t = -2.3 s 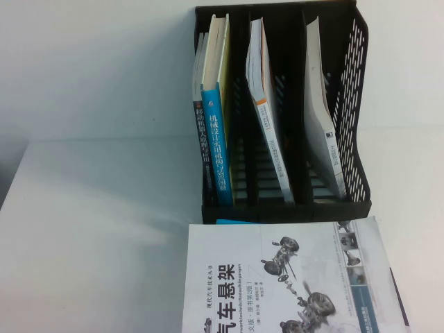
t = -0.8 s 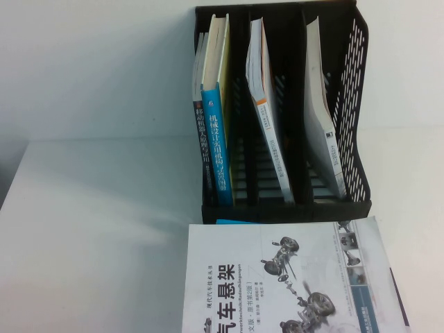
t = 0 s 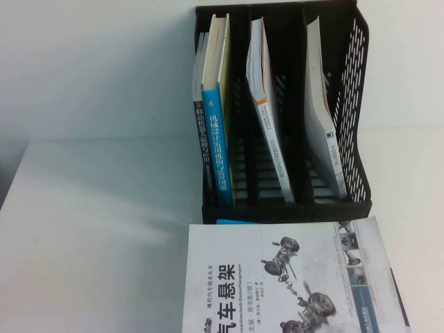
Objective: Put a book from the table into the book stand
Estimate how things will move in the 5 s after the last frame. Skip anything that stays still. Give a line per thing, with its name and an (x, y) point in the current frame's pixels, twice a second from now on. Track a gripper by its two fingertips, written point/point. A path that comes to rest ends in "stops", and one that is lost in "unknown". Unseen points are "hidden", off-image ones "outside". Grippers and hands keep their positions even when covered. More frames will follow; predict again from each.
white car suspension book: (293, 293) (293, 293) (293, 293) (293, 293) (293, 293) (292, 293) (284, 292) (253, 293) (237, 293) (230, 290) (206, 239)
robot's left gripper: outside outside outside (67, 280)/(67, 280) (122, 286)/(122, 286) (92, 253)/(92, 253) (87, 263)/(94, 254) (96, 295)/(118, 269) (134, 298)/(150, 267) (161, 307)/(170, 273) (167, 283)/(168, 276)
robot's right gripper: outside outside outside outside (440, 298)/(440, 298) (414, 287)/(414, 287) (388, 286)/(388, 286) (358, 293)/(359, 293) (340, 297)/(340, 297) (329, 275)/(329, 275) (342, 231)/(342, 231)

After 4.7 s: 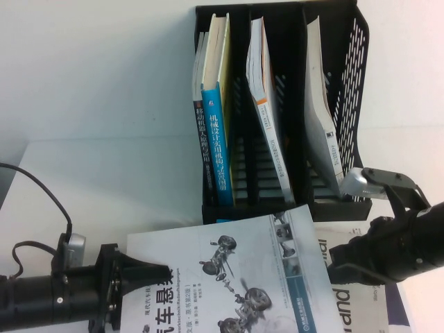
white car suspension book: (228, 289) (192, 206) (157, 122) (121, 38) (164, 28) (207, 17) (230, 62) (241, 80) (244, 80) (259, 87) (250, 87)
white book with orange stripe: (269, 110) (269, 110) (269, 110) (269, 110) (265, 113) (260, 117) (260, 120) (259, 121) (258, 121) (262, 118) (258, 119)
robot's left gripper: (164, 296)/(169, 275) (165, 276)/(166, 270) (127, 207)/(131, 203) outside outside outside (201, 6)/(210, 2) (201, 29)/(210, 25) (210, 24)/(219, 21) (238, 33)/(248, 30) (211, 35)/(221, 32)
robot's right gripper: (330, 275)/(330, 275) (371, 191)/(371, 191) outside outside outside outside outside outside outside outside outside

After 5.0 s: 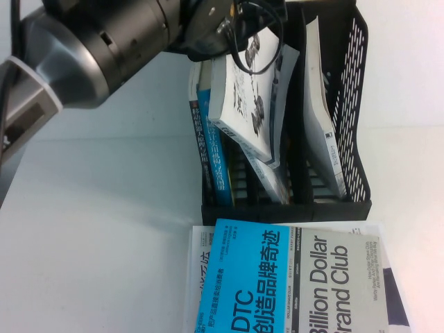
white car suspension book: (250, 87) (243, 68) (255, 81) (266, 94) (278, 108) stops
white book with orange stripe: (258, 119) (257, 119) (259, 116) (261, 114) stops
robot's left gripper: (211, 35)/(221, 32) (209, 11)/(220, 8) (253, 54)/(263, 51) (242, 24)/(276, 18) outside (156, 132)/(156, 132) (162, 247)/(162, 247) (150, 241)/(150, 241) outside outside outside

